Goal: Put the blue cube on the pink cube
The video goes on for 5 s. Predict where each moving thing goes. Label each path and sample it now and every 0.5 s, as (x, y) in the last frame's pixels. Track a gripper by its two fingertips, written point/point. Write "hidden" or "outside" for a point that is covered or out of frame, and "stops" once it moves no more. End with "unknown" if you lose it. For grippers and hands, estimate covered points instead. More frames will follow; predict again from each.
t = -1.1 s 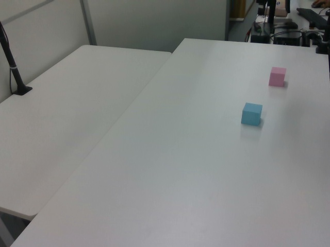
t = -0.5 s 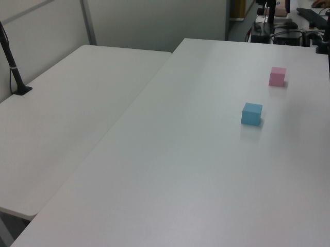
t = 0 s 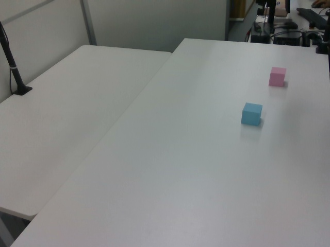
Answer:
blue cube: (252, 114) (252, 114) (252, 114) (252, 114) (252, 114) (252, 114) (251, 114) (255, 95) (267, 73) (278, 60) (278, 66)
gripper: (269, 8)/(260, 16) (266, 16)/(262, 25) (262, 39)/(263, 48) (258, 69)/(254, 79) (251, 94)/(245, 105) (254, 102)/(249, 114) (255, 107)/(251, 118) (253, 99)/(249, 107) (274, 62)/(272, 68) (282, 55)/(280, 61) (280, 62)/(278, 68)

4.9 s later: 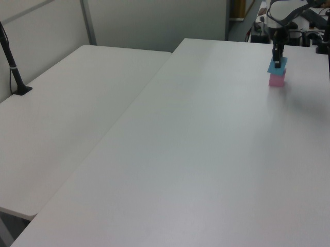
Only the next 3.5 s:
gripper: (280, 61)/(278, 67) (282, 59)/(280, 67) (285, 52)/(280, 62) (284, 40)/(278, 47) (284, 28)/(276, 32) (281, 16)/(268, 19) (274, 16)/(263, 23) (268, 17)/(257, 25)

